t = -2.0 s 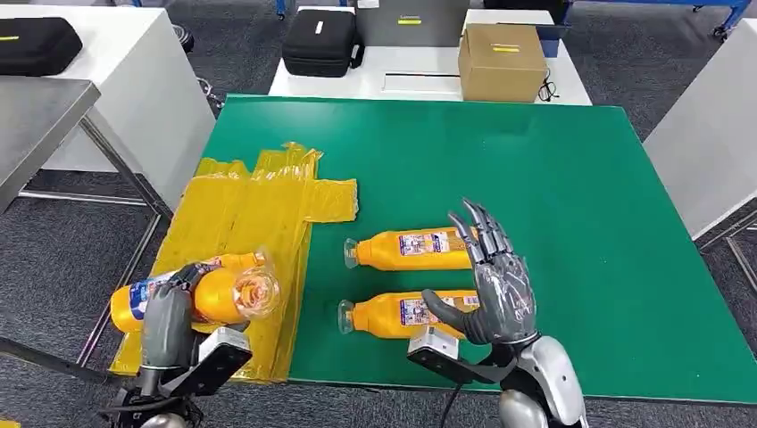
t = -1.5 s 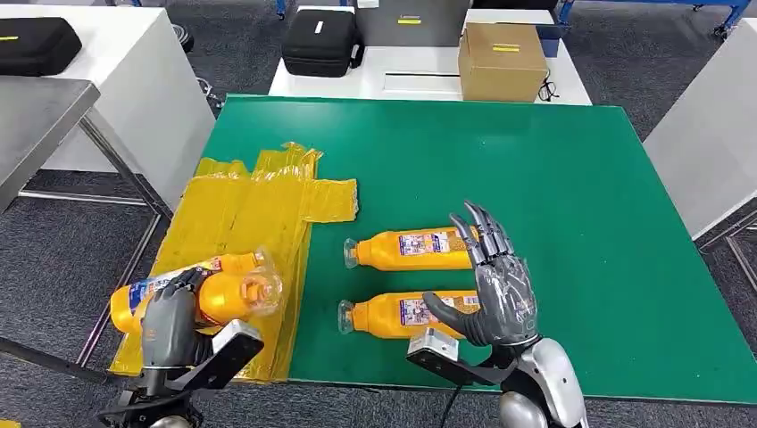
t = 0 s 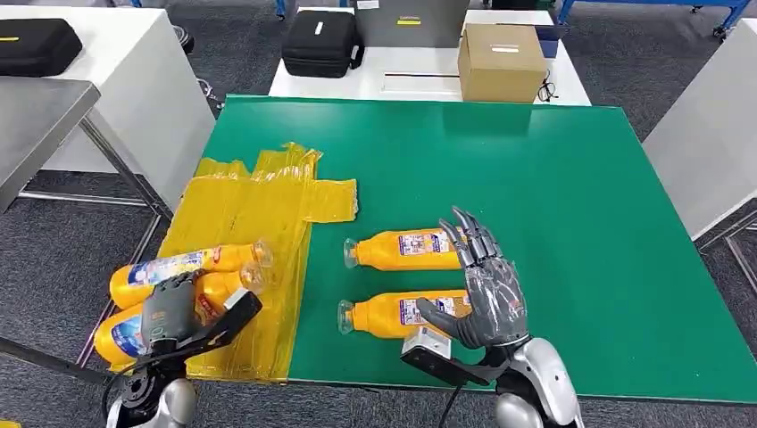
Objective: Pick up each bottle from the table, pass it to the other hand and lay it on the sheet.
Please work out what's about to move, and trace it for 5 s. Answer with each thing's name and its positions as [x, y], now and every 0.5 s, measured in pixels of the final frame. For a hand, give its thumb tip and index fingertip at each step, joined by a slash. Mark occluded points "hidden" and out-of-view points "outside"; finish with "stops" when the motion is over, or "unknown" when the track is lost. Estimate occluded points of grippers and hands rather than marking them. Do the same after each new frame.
orange detergent bottle: [188, 270] [191, 227] [191, 219] [190, 234] [190, 229] [190, 229] [190, 229] [190, 229] [190, 228] [220, 175] [282, 120]
orange detergent bottle: [175, 317] [177, 293] [177, 286] [176, 291] [177, 294] [177, 294] [179, 290] [182, 285] [184, 280] [214, 207] [269, 152]
orange detergent bottle: [421, 314] [421, 314] [421, 314] [421, 314] [421, 312] [425, 305] [425, 300] [423, 295] [421, 291] [422, 290] [415, 284]
left robot hand: [225, 310]/[196, 273] [224, 295]/[189, 239] [251, 313]/[213, 233] [297, 352]/[259, 246] [285, 384]/[264, 260] [283, 383]/[260, 260] [279, 381]/[252, 260] [273, 380]/[244, 261] [268, 379]/[236, 262] stops
right robot hand: [418, 301]/[440, 220] [417, 308]/[437, 228] [416, 318]/[429, 239] [416, 330]/[418, 251] [423, 335]/[422, 260] [449, 335]/[450, 270] [449, 330]/[445, 271] [440, 324]/[431, 270] [432, 318]/[417, 269] [431, 317]/[415, 268] [427, 314]/[408, 259]
human hand on the left: outside outside outside outside outside [189, 7]/[183, 13] [189, 73]/[186, 88] [189, 155]/[190, 183] [189, 238]/[194, 277] [211, 187]/[222, 225] [270, 134]/[291, 167]
human hand on the right: outside outside outside outside outside outside outside outside [179, 199]/[205, 207] [208, 168]/[232, 164] [260, 129]/[284, 118]

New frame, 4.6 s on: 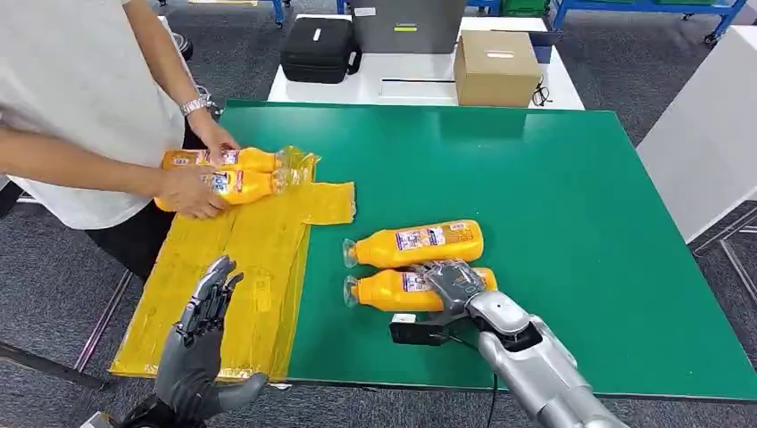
orange detergent bottle: [227, 162] [296, 110] [314, 121] [332, 132] [336, 141] [341, 148] [383, 161] [412, 171] [419, 174] [425, 177] [428, 178]
orange detergent bottle: [221, 189] [282, 143] [299, 153] [316, 164] [322, 169] [330, 171] [383, 188] [417, 201] [420, 204] stops
orange detergent bottle: [415, 245] [418, 245] [418, 245] [418, 245] [418, 245] [418, 245] [418, 245] [420, 249] [423, 255] [427, 261] [428, 264]
orange detergent bottle: [422, 290] [413, 283] [407, 276] [402, 270] [380, 288] [359, 310] [350, 316] [343, 317] [334, 318] [325, 319] [312, 318]
left robot hand: [265, 377]/[232, 260] [269, 375]/[233, 257] [259, 353]/[213, 250] [250, 330]/[194, 244] [255, 320]/[201, 236] [277, 330]/[240, 239] [302, 343]/[281, 252] [314, 351]/[300, 260] [319, 360]/[308, 265] [323, 368]/[315, 269] [316, 364]/[310, 272]
right robot hand: [431, 317]/[415, 268] [426, 313]/[406, 257] [416, 308]/[403, 248] [406, 303]/[401, 240] [389, 323]/[379, 258] [374, 343]/[359, 279] [367, 349]/[349, 284] [360, 350]/[340, 284] [352, 349]/[331, 284] [345, 349]/[323, 284] [333, 348]/[312, 282]
human hand on the left: [216, 170]/[228, 207] [284, 125]/[306, 157] [287, 136]/[305, 169] [290, 146]/[303, 180] [290, 149]/[304, 184] [297, 149]/[311, 184] [344, 166]/[358, 199] [374, 190]/[383, 222] [376, 212]/[380, 243] [379, 234]/[376, 264] [368, 196]/[375, 221]
human hand on the right: [215, 161]/[239, 154] [271, 121]/[296, 109] [282, 124]/[310, 111] [294, 127]/[325, 114] [290, 137]/[323, 129] [292, 144]/[326, 140] [334, 156]/[366, 155] [363, 166]/[394, 165] [370, 171]/[402, 166] [377, 175]/[410, 167] [379, 176]/[413, 166]

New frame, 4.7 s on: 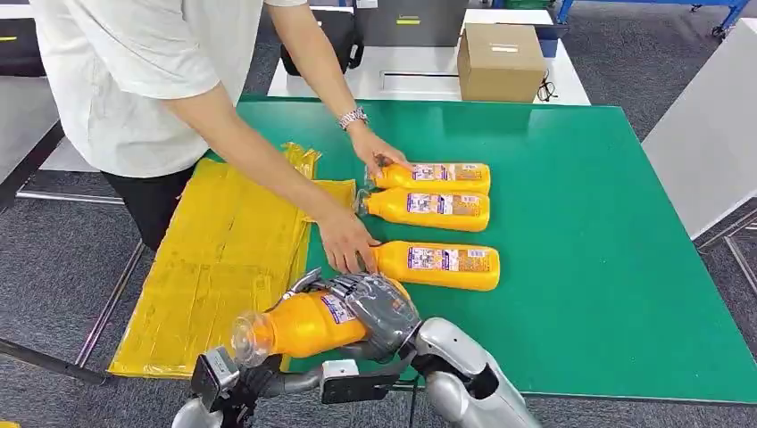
orange detergent bottle: [322, 319] [307, 318] [299, 318] [301, 315] [298, 314] [290, 330] [278, 332] [249, 318] [225, 297] [161, 296] [172, 273]
left robot hand: [325, 371]/[318, 271] [312, 362]/[306, 272] [307, 359]/[303, 273] [310, 353]/[310, 278] [305, 354]/[307, 278] [299, 373]/[302, 289] [291, 374]/[293, 291] [266, 353]/[258, 278] [239, 326]/[222, 266] [202, 307]/[186, 255] [217, 278]/[204, 226]
right robot hand: [342, 349]/[319, 284] [329, 347]/[309, 281] [323, 348]/[305, 277] [326, 354]/[310, 274] [328, 355]/[310, 274] [395, 316]/[403, 247] [413, 304]/[424, 234] [428, 300]/[447, 232] [434, 305]/[453, 238] stops
human hand on the left: [380, 242]/[375, 272] [365, 184]/[375, 206] [369, 195]/[379, 216] [352, 194]/[362, 216] [251, 162]/[252, 184] [197, 145]/[209, 162] [185, 131]/[194, 144] [203, 85]/[201, 102] outside outside outside
human hand on the right: [380, 177]/[413, 168] [377, 174]/[411, 165] [372, 172]/[405, 166] [367, 169]/[399, 164] [326, 121]/[360, 121] [234, 74]/[259, 76] [185, 70]/[203, 73] [198, 50]/[206, 50] [243, 25]/[251, 29] outside [270, 4]/[277, 5]

